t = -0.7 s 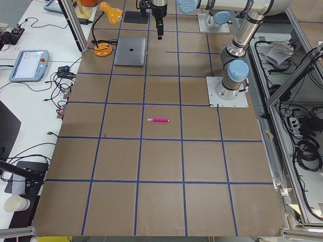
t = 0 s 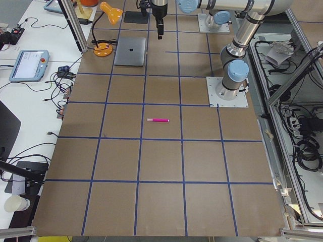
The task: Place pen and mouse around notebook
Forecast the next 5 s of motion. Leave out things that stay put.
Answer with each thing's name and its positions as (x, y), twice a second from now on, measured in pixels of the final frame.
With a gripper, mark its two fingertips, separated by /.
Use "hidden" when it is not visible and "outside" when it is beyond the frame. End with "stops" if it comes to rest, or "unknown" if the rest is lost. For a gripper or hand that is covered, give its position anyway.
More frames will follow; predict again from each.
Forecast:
pink pen: (158, 120) (158, 120) (158, 120) (158, 120) (158, 120) (158, 120) (157, 116) (156, 94) (155, 71) (156, 60) (159, 53)
white computer mouse: hidden hidden (160, 6) (160, 6) (160, 6) (160, 6) (158, 3) (148, 7) (138, 12) (136, 14) (137, 16)
right gripper: (160, 39)/(160, 36) (159, 69)/(160, 65) (159, 98)/(159, 94) (159, 115)/(159, 110) (159, 119)/(159, 115) (159, 123)/(159, 119) (158, 118)/(158, 116) (158, 95)/(157, 93) (158, 71)/(155, 69) (159, 59)/(156, 58) (161, 52)/(158, 52)
left gripper: outside outside outside outside outside (161, 9)/(161, 5) (159, 6)/(159, 2) (149, 10)/(149, 6) (139, 14)/(139, 10) (137, 16)/(137, 12) (137, 17)/(137, 13)

